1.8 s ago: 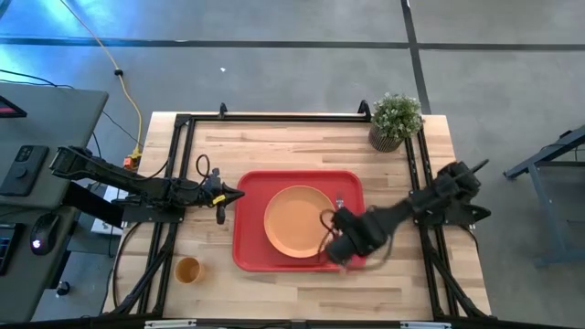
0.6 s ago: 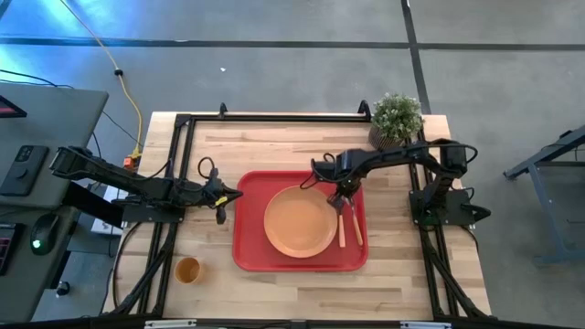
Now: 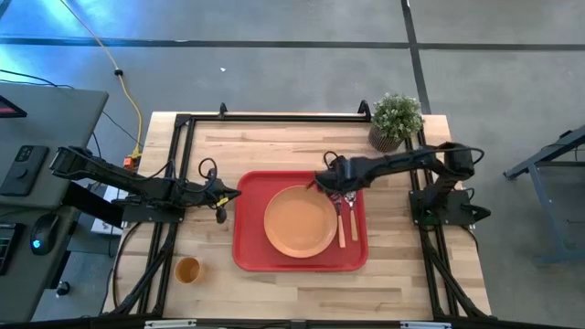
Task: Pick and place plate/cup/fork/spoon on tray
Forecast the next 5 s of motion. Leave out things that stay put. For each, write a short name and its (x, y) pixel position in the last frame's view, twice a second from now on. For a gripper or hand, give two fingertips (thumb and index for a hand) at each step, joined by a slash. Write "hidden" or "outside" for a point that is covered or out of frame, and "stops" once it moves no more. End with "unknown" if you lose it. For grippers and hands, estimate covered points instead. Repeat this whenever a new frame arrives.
robot's left gripper: (241, 193)/(241, 193) (243, 203)/(243, 203) (241, 220)/(241, 220) (235, 227)/(235, 227) (230, 231)/(230, 231) (226, 231)/(226, 231) (225, 230)/(225, 230) (232, 246)/(232, 246) (234, 256)/(234, 256) (234, 261)/(234, 261) (234, 262)/(234, 262)
robot's right gripper: (344, 183)/(352, 178) (308, 203)/(316, 199) (285, 219)/(290, 214) (256, 231)/(262, 224) (237, 242)/(241, 233) (234, 242)/(236, 232) (240, 246)/(240, 236) (244, 250)/(242, 240) (253, 251)/(251, 242) stops

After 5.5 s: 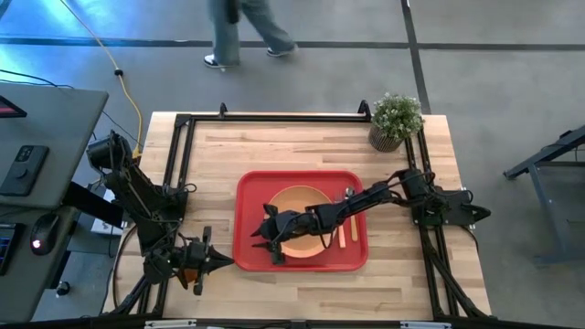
robot's left gripper: (234, 262)/(234, 262) (235, 260)/(234, 263) (231, 260)/(229, 267) (218, 263)/(215, 269) (207, 257)/(204, 263) (197, 261)/(194, 267) (196, 256)/(194, 263) (198, 258)/(198, 258) (208, 250)/(208, 250) (219, 232)/(219, 232) (214, 238)/(214, 239)
robot's right gripper: (252, 247)/(251, 238) (251, 243)/(251, 234) (252, 243)/(251, 234) (252, 243)/(251, 234) (252, 240)/(251, 231) (251, 239)/(251, 231) (252, 239)/(251, 231) (252, 239)/(251, 231) (253, 250)/(251, 242) (278, 227)/(278, 218) (282, 218)/(282, 209)

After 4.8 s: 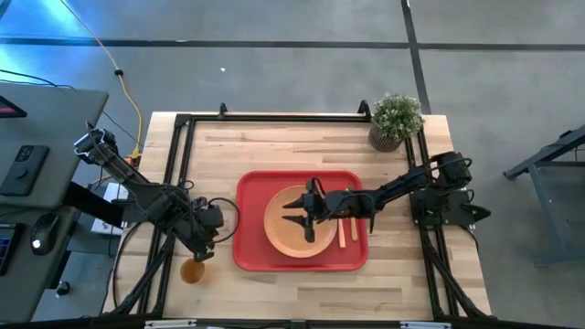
orange cup: (193, 271) (192, 273) (190, 276) (190, 279) (190, 279) (190, 279) (188, 278) (206, 256) (229, 228) (248, 205) (251, 198)
robot's left gripper: (218, 233)/(218, 233) (206, 244)/(207, 250) (195, 248)/(198, 257) (195, 252)/(197, 261) (193, 255)/(194, 265) (198, 258)/(197, 269) (195, 265)/(195, 271) (207, 254)/(207, 254) (221, 234)/(221, 234) (244, 187)/(244, 187) (246, 180)/(247, 181)
robot's right gripper: (282, 218)/(283, 209) (282, 218)/(282, 209) (282, 218)/(282, 209) (282, 218)/(282, 209) (282, 217)/(282, 209) (282, 216)/(282, 208) (282, 216)/(282, 208) (284, 217)/(285, 208) (310, 220)/(310, 211) (329, 221)/(330, 214) (330, 220)/(332, 213)

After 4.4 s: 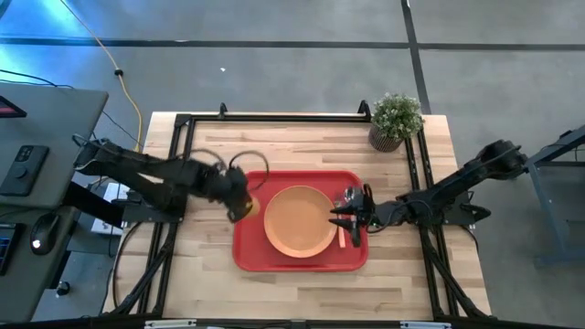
orange cup: (247, 207) (250, 199) (254, 192) stops
robot's left gripper: (240, 194)/(240, 194) (246, 178)/(246, 178) (248, 183)/(248, 184) (250, 175)/(254, 182) (254, 156)/(259, 166) (252, 168)/(255, 179) (246, 178)/(246, 178) (241, 176)/(241, 176) (237, 173)/(237, 173) (231, 173)/(231, 173) (230, 173)/(230, 173)
robot's right gripper: (328, 220)/(329, 212) (330, 220)/(331, 213) (332, 219)/(334, 212) (332, 210)/(335, 203) (335, 215)/(336, 207) (357, 196)/(357, 196) (360, 204)/(360, 204) (373, 194)/(373, 194) stops

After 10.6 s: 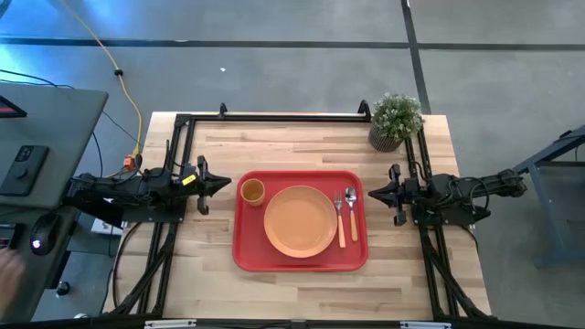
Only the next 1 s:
human hand: (1, 259)/(9, 249) (24, 237)/(43, 220) (22, 237)/(40, 219)

